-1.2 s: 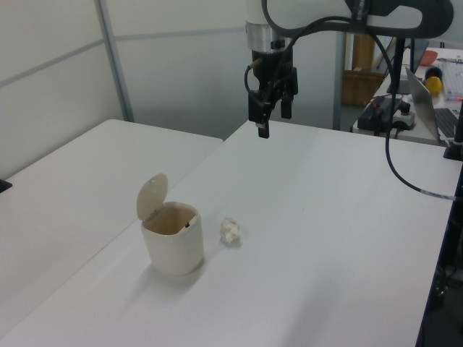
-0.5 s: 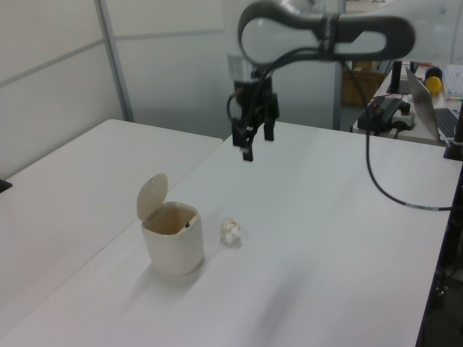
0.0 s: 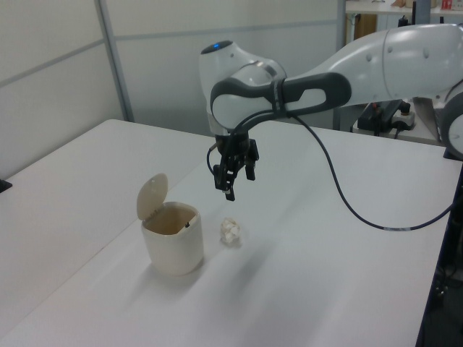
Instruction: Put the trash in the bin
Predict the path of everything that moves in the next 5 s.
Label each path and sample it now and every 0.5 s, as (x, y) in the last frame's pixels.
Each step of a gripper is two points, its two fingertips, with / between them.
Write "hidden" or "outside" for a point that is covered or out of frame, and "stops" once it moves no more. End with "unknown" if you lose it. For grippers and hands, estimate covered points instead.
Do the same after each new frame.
crumpled white paper: (230, 231) (230, 231) (230, 231) (231, 230) (227, 210) (209, 197) hidden hidden (171, 242) stops
gripper: (251, 180)/(232, 199) (247, 204)/(229, 222) (241, 213)/(224, 231) (238, 226)/(226, 239) (233, 213)/(222, 223) (217, 186)/(205, 196) (192, 192)/(180, 204) (194, 188)/(174, 207) (216, 176)/(196, 196) (258, 151)/(242, 172) (280, 143)/(267, 163)

